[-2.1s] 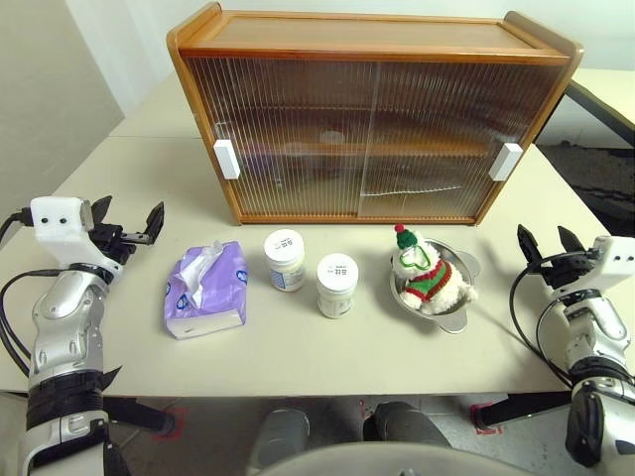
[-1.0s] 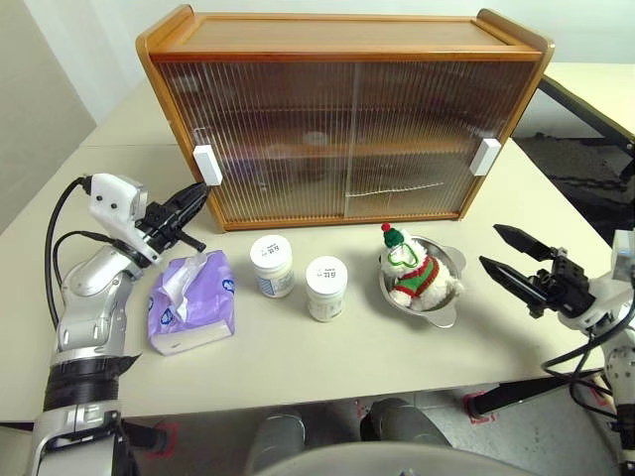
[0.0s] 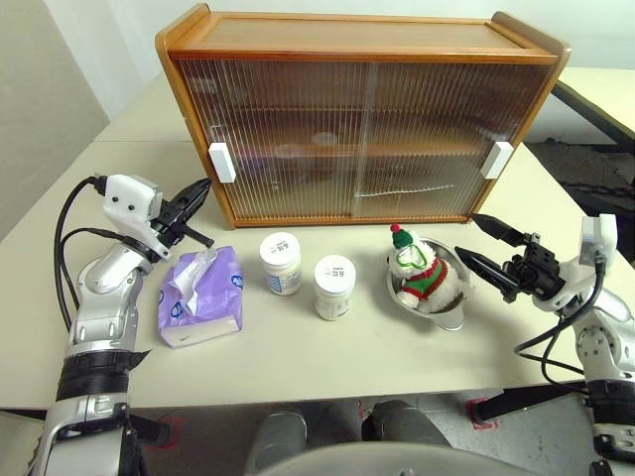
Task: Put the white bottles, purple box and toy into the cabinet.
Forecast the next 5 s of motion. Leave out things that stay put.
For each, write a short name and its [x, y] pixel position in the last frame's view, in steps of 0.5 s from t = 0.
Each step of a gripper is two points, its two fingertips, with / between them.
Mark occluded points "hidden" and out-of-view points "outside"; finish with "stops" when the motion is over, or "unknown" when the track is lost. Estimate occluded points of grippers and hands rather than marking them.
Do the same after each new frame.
ribbed glass sliding door: [286, 145] [303, 145] [360, 145] [408, 144] [402, 143] [409, 146] [412, 147] [413, 148] [407, 148] stops
purple tissue pack: [200, 297] [205, 294] [204, 296] [195, 301] [191, 306] [197, 303] [200, 301] [202, 299] [192, 249] [239, 173] [275, 124]
left gripper: [207, 178]/[211, 180] [228, 165]/[232, 168] [286, 163]/[290, 167] [336, 164]/[340, 169] [294, 148]/[311, 163] [186, 173]/[222, 190] [162, 246]/[188, 249] [187, 301]/[192, 293] [167, 236]/[169, 227] [210, 159]/[213, 150] [245, 113]/[246, 104]
right gripper: [454, 247]/[470, 214] [454, 249]/[470, 216] [455, 253]/[471, 219] [457, 261]/[473, 227] [458, 258]/[473, 222] [448, 254]/[461, 218] [447, 254]/[460, 219] [450, 252]/[463, 218] [446, 255]/[458, 220] [443, 248]/[455, 212] [444, 246]/[456, 206]

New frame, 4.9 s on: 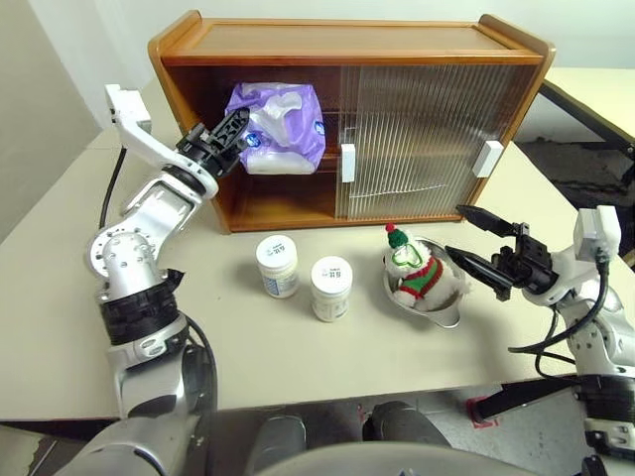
ribbed glass sliding door: [407, 148] [405, 143] [403, 146] [410, 147] [409, 147] [404, 147] [390, 146] [396, 147] [392, 146] [388, 146] [393, 146]
purple tissue pack: [277, 129] [270, 105] [265, 122] [272, 123] [269, 116] [263, 112] [242, 118] [251, 116] [246, 118] [240, 119] [247, 117]
white bottle: [278, 266] [279, 266] [274, 270] [279, 271] [278, 271] [275, 272] [262, 279] [268, 276] [261, 275] [254, 275] [257, 238]
white bottle: [331, 289] [332, 288] [329, 292] [334, 294] [334, 294] [331, 294] [320, 298] stops
left gripper: [246, 117]/[248, 108] [241, 96]/[239, 88] [250, 107]/[249, 79] [253, 121]/[272, 120] [268, 125]/[278, 125] [278, 132]/[287, 136] [267, 177]/[288, 198] [233, 239]/[253, 277] [242, 254]/[265, 288] [251, 270]/[277, 298] [252, 238]/[284, 258]
right gripper: [444, 246]/[455, 206] [444, 244]/[457, 206] [446, 248]/[459, 209] [446, 249]/[459, 211] [445, 257]/[458, 220] [445, 262]/[458, 225] [449, 261]/[463, 224] [445, 256]/[458, 219] stops

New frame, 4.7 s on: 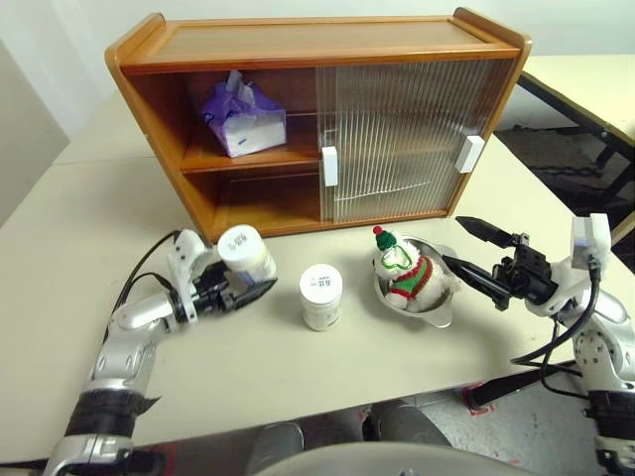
purple tissue pack: [245, 117] [248, 116] [252, 116] [252, 116] [252, 116] [254, 116] [256, 115] [258, 115] [257, 115] [253, 116] [249, 117]
white bottle: [247, 258] [263, 224] [276, 196] [275, 191] [274, 189] [276, 189] [270, 185] [265, 182] [263, 180] [261, 180] [258, 181]
left gripper: [246, 256]/[278, 280] [255, 226]/[288, 243] [262, 200]/[296, 213] [260, 197]/[294, 207] [254, 195]/[295, 203] [249, 194]/[296, 204] [239, 195]/[284, 203] [249, 197]/[271, 201] [258, 195]/[264, 196] [254, 193]/[259, 193] [249, 193]/[254, 193]
right gripper: [442, 256]/[455, 217] [444, 262]/[457, 223] [446, 267]/[458, 229] [446, 268]/[458, 229] [447, 266]/[458, 228] [440, 264]/[451, 225] [433, 263]/[443, 223] [431, 262]/[440, 223] [428, 260]/[437, 220] [423, 259]/[433, 219] [420, 259]/[430, 219]

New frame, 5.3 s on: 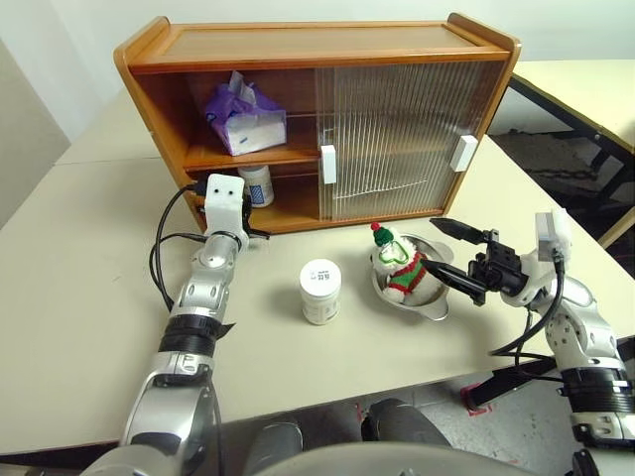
white bottle: [255, 181] [254, 181] [260, 179] [265, 178] [265, 178] [268, 177] [281, 175] [279, 175] [278, 174] [285, 171] [294, 168]
left gripper: [245, 195]/[250, 195] [241, 196]/[246, 197] [239, 192]/[244, 193] [244, 190]/[249, 192] [244, 187]/[249, 189] [250, 184]/[255, 186] [264, 182]/[268, 184] [262, 180]/[267, 182] [260, 178]/[265, 180] [268, 177]/[273, 178] [283, 178]/[288, 179]
right gripper: [420, 260]/[430, 219] [418, 262]/[427, 222] [418, 265]/[427, 225] [419, 267]/[428, 227] [420, 270]/[429, 229] [419, 268]/[429, 228] [419, 271]/[429, 230] stops

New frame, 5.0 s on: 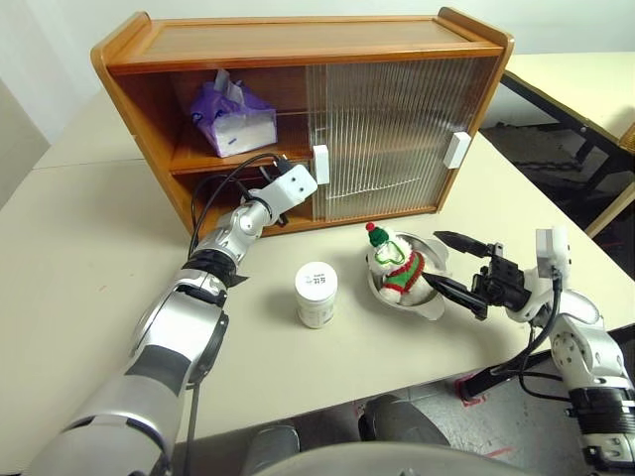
white bottle: [316, 295] [316, 296] [320, 291] [318, 291] [306, 274] [277, 216] [273, 196] [265, 190] stops
left gripper: [283, 178]/[288, 179] [270, 221]/[279, 232] [283, 268]/[294, 311] [316, 273]/[330, 319] [308, 269]/[329, 298] [267, 214]/[300, 225] [260, 198]/[295, 206] [252, 193]/[285, 200] [238, 190]/[283, 195] [236, 195]/[280, 198] [242, 207]/[292, 212]
right gripper: [422, 273]/[433, 233] [426, 276]/[436, 235] [432, 274]/[441, 233] [431, 266]/[440, 225] [434, 264]/[443, 224] [434, 262]/[443, 222] [433, 263]/[444, 224] [433, 266]/[444, 227] [436, 268]/[446, 227] [437, 263]/[449, 224] [455, 248]/[469, 211]

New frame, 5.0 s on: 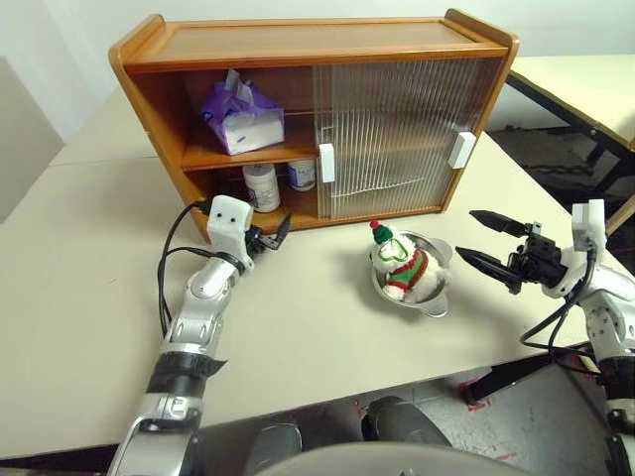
ribbed glass sliding door: [386, 143] [394, 143] [385, 143] [362, 144] [340, 145] [306, 148] [256, 152] [236, 153] [249, 152] [260, 150] [265, 150]
purple tissue pack: [243, 116] [251, 114] [241, 116] [235, 117] [230, 118] [225, 118] [225, 118] [229, 117] [245, 116] [257, 114] [263, 113]
white bottle: [301, 168] [308, 167] [300, 168] [295, 168] [290, 169] [285, 170] [285, 170] [289, 170] [302, 168] [311, 166] [315, 166]
white bottle: [261, 186] [268, 184] [260, 186] [255, 188] [250, 189] [246, 190] [246, 190] [249, 189] [262, 187] [271, 184] [276, 183]
left gripper: [242, 207]/[292, 212] [361, 194]/[366, 197] [360, 172]/[365, 175] [331, 174]/[336, 176] [301, 176]/[306, 178] [263, 178]/[268, 179] [217, 181]/[222, 183] [196, 185]/[202, 186] [212, 203]/[227, 220] [224, 222]/[246, 255] [231, 228]/[256, 268]
right gripper: [455, 248]/[469, 211] [453, 249]/[466, 215] [443, 253]/[457, 216] [440, 255]/[454, 219] [437, 257]/[450, 222] [436, 259]/[447, 222] [435, 257]/[446, 220] [435, 250]/[443, 213] [455, 212]/[463, 189] [472, 173]/[477, 164] [474, 151]/[477, 148]

